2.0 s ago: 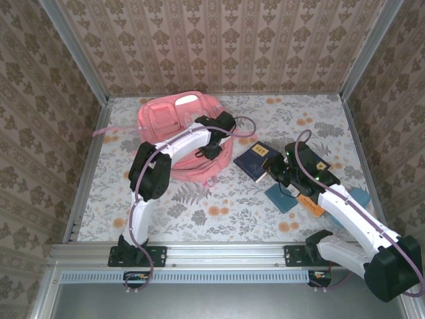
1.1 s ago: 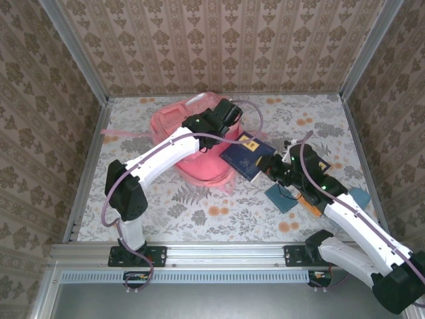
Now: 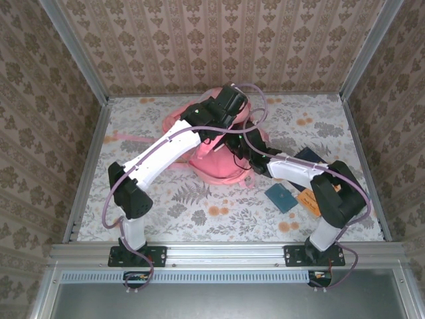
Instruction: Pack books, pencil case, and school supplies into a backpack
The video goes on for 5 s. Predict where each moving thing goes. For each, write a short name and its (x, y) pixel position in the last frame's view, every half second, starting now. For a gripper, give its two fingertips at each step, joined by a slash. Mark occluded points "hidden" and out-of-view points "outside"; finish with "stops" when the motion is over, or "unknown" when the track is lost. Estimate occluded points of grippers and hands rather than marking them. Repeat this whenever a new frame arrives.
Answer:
pink backpack: (212, 137) (211, 139) (202, 141) (183, 142) (175, 149) stops
navy book with yellow label: (305, 169) (305, 169) (305, 169) (304, 169) (303, 169) (297, 169) (266, 171) (258, 172) stops
small teal wallet: (281, 198) (281, 198) (281, 198) (281, 198) (281, 198) (281, 198) (277, 203) (276, 204) stops
robot's left gripper: (216, 107)/(216, 107) (217, 109)/(217, 109) (211, 110)/(211, 110) (191, 131)/(192, 131) (174, 141)/(198, 145) (178, 144)/(202, 145) (193, 151)/(215, 150) (225, 159)/(244, 158) (238, 170)/(249, 166) (243, 174)/(252, 171) (244, 174)/(253, 171)
robot's right gripper: (225, 134)/(226, 135) (217, 131)/(223, 141) (220, 138)/(223, 146) (245, 152)/(255, 162) (282, 148)/(297, 159) (283, 155)/(299, 163) (242, 164)/(258, 168) (260, 154)/(274, 159) (268, 167)/(279, 171) (268, 172)/(277, 174) (266, 174)/(274, 175)

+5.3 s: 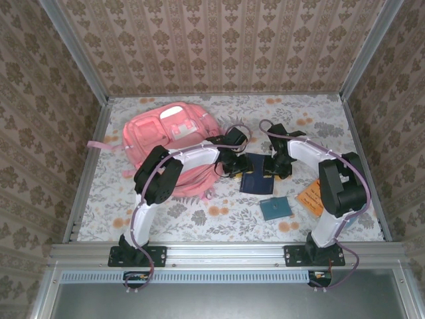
navy book with yellow label: (258, 173) (257, 160) (257, 146) (251, 142) (245, 142) (236, 139) (221, 126) (214, 117) (215, 120) (216, 126) (228, 139)
robot's left gripper: (243, 174)/(252, 171) (243, 174)/(252, 171) (224, 149)/(242, 142) (222, 145)/(236, 138) (229, 142)/(237, 138) (228, 135)/(228, 134) (206, 124)/(206, 123) (204, 115)/(205, 114) (206, 118)/(207, 117) (204, 124)/(205, 123) (197, 143)/(206, 130)
robot's right gripper: (266, 174)/(273, 175) (267, 169)/(267, 169) (271, 146)/(271, 146) (255, 140)/(255, 141) (253, 141)/(253, 142) (251, 139)/(259, 145) (245, 142)/(251, 156) (232, 132)/(232, 149) (229, 126)/(228, 141) (229, 131)/(229, 138) (237, 140)/(238, 141)

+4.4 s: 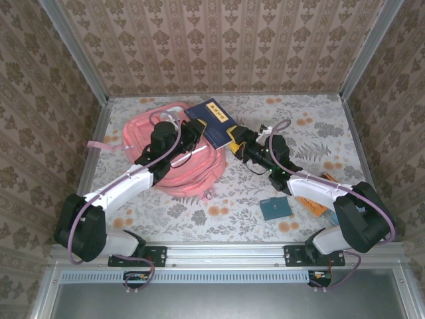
pink backpack: (175, 149) (175, 149) (175, 149) (175, 149) (175, 149) (175, 149) (175, 148) (176, 147) (183, 148) (186, 148) (188, 148)
navy book with yellow label: (213, 124) (225, 137) (237, 150) (248, 161) (250, 166) (248, 166) (248, 167) (251, 167) (249, 165) (244, 163) (229, 158)
robot's left gripper: (205, 124)/(205, 122) (202, 136)/(206, 127) (179, 154)/(200, 148) (180, 156)/(200, 162) (187, 158)/(199, 166) (184, 159)/(198, 171) (187, 158)/(195, 165) (191, 152)/(192, 153) (192, 127)/(192, 127) (194, 125)/(194, 125) (197, 127)/(197, 127)
robot's right gripper: (229, 129)/(229, 137) (233, 137)/(234, 138) (250, 151)/(250, 151) (258, 160)/(259, 160) (261, 163)/(262, 163) (259, 163)/(260, 163) (259, 163)/(260, 164) (261, 163)/(262, 164) (264, 163)/(265, 164) (253, 162)/(254, 163) (242, 156)/(242, 156)

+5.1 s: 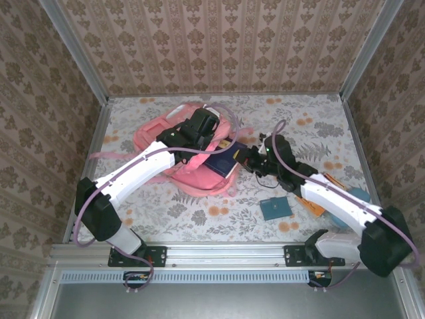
pink backpack: (188, 148) (188, 149) (188, 149) (188, 151) (184, 148) (179, 147) (174, 147) (171, 147) stops
orange paperback book: (321, 195) (321, 195) (321, 195) (321, 195) (321, 195) (318, 193) (316, 191) (307, 184) (274, 171) stops
robot's left gripper: (197, 127)/(197, 127) (198, 126)/(198, 126) (198, 126)/(198, 126) (196, 126)/(196, 126) (190, 128)/(190, 128) (174, 137)/(191, 140) (167, 138)/(193, 140) (171, 142)/(196, 142) (194, 150)/(216, 149) (228, 167)/(246, 165) (252, 166)/(266, 165)
robot's right gripper: (235, 155)/(236, 156) (215, 152)/(215, 153) (203, 148)/(204, 149) (197, 152)/(201, 161) (218, 160)/(220, 164) (278, 155)/(295, 167) (306, 170)/(323, 185) (289, 166)/(304, 178) (256, 159)/(270, 167) (281, 169)/(294, 177) (279, 178)/(288, 182)

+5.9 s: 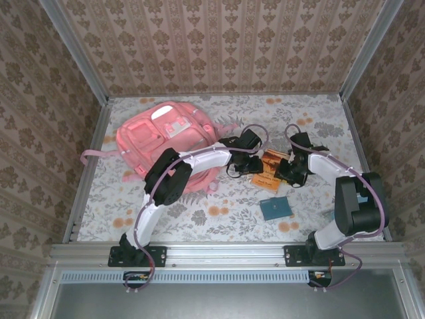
orange paperback book: (270, 171) (268, 168) (260, 158) (244, 148) (235, 147) (224, 140) (209, 131) (200, 130) (199, 130) (223, 134) (241, 138)
robot's left gripper: (255, 172)/(261, 171) (256, 171)/(262, 171) (237, 151)/(255, 147) (228, 157)/(242, 149) (233, 151)/(239, 142) (225, 142)/(226, 140) (202, 128)/(203, 126) (195, 129)/(195, 125) (192, 131)/(192, 128) (181, 148)/(190, 135) (174, 156)/(195, 155)
robot's right gripper: (277, 177)/(281, 179) (277, 171)/(277, 171) (271, 154)/(271, 154) (256, 147)/(256, 147) (249, 148)/(249, 148) (248, 146)/(256, 155) (219, 145)/(225, 159) (205, 131)/(207, 145) (204, 134)/(204, 143) (222, 138)/(223, 141) (250, 142)/(253, 145)

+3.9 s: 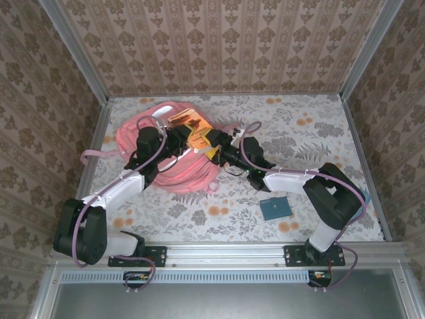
pink backpack: (171, 147) (171, 147) (171, 147) (171, 147) (171, 147) (171, 147) (171, 147) (176, 147) (181, 148) (184, 148) (185, 148)
orange paperback book: (194, 130) (218, 133) (239, 137) (246, 143) (246, 149) (245, 149) (245, 149) (245, 151) (226, 150) (207, 154) (195, 148)
robot's left gripper: (192, 131)/(192, 127) (185, 143)/(190, 129) (172, 155)/(193, 152) (184, 158)/(201, 163) (184, 158)/(199, 165) (182, 158)/(193, 165) (186, 158)/(190, 161) (184, 135)/(185, 135) (189, 129)/(190, 130) stops
robot's right gripper: (203, 133)/(203, 145) (215, 138)/(216, 141) (248, 141)/(250, 143) (251, 145)/(254, 148) (251, 150)/(253, 153) (250, 151)/(252, 153) (250, 150)/(252, 153) (256, 151)/(259, 154) (231, 153)/(233, 155) (212, 154)/(214, 156) (196, 147)/(197, 149)

